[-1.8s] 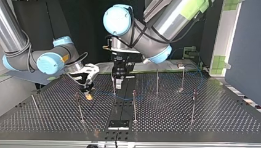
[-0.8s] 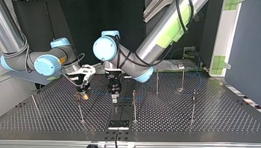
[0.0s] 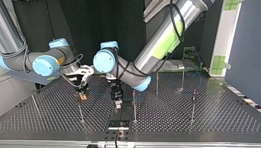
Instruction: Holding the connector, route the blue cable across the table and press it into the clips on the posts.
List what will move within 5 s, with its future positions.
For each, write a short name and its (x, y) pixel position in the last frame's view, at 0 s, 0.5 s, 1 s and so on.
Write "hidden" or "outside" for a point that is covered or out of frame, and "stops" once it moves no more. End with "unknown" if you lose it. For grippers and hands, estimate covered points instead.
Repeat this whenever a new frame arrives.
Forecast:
blue cable with connector: (152, 83) (152, 83) (152, 83) (152, 83) (152, 82) (152, 82) (151, 81) (150, 80) (150, 79) stops
robot's left gripper: (119, 105) (118, 102) (119, 101) (120, 100) (118, 99) (118, 95) (119, 92) (118, 83) (119, 75) (122, 69) (125, 62)
robot's right gripper: (86, 94) (86, 94) (86, 94) (86, 94) (86, 94) (88, 88) (89, 80) (88, 77) (91, 75) (93, 73) (93, 73)

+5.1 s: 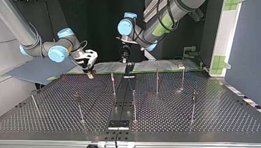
blue cable with connector: (150, 78) (149, 78) (148, 80) (148, 80) (148, 80) (147, 80) (147, 80) (146, 81) (145, 81) stops
robot's left gripper: (125, 62) (122, 70) (123, 79) (124, 80) (123, 75) (119, 70) (122, 77) (122, 82) (124, 84) (122, 80) (116, 69)
robot's right gripper: (93, 74) (91, 75) (87, 76) (87, 76) (88, 76) (87, 76) (87, 77) (85, 78) (82, 79) (82, 79) (80, 79)

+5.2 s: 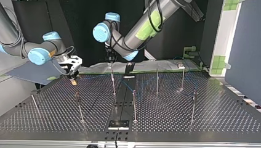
blue cable with connector: (144, 81) (142, 82) (142, 82) (142, 82) (142, 82) (142, 82) (141, 83) (138, 84) (136, 85) (135, 86) (134, 86)
robot's left gripper: (111, 66) (102, 67) (104, 69) (100, 78) (99, 78) (97, 78) (98, 79) (94, 83) (88, 90) (88, 92) (88, 97)
robot's right gripper: (77, 80) (71, 81) (73, 81) (73, 81) (73, 81) (73, 81) (70, 83) (63, 90) (54, 94) (54, 96) (54, 98)

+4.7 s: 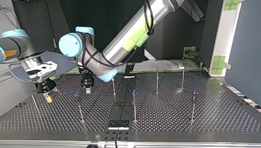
robot's left gripper: (89, 93) (89, 100) (95, 104) (94, 102) (94, 100) (92, 95) (86, 94) (91, 95) (82, 78) (70, 53) (80, 45)
robot's right gripper: (54, 96) (53, 99) (51, 100) (50, 100) (51, 100) (51, 100) (51, 99) (52, 100) (52, 100) stops

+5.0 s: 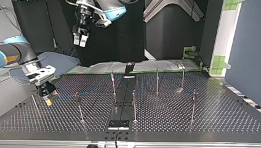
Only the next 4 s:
robot's left gripper: (80, 45) (96, 46) (111, 49) (124, 50) (131, 42) (127, 49) stops

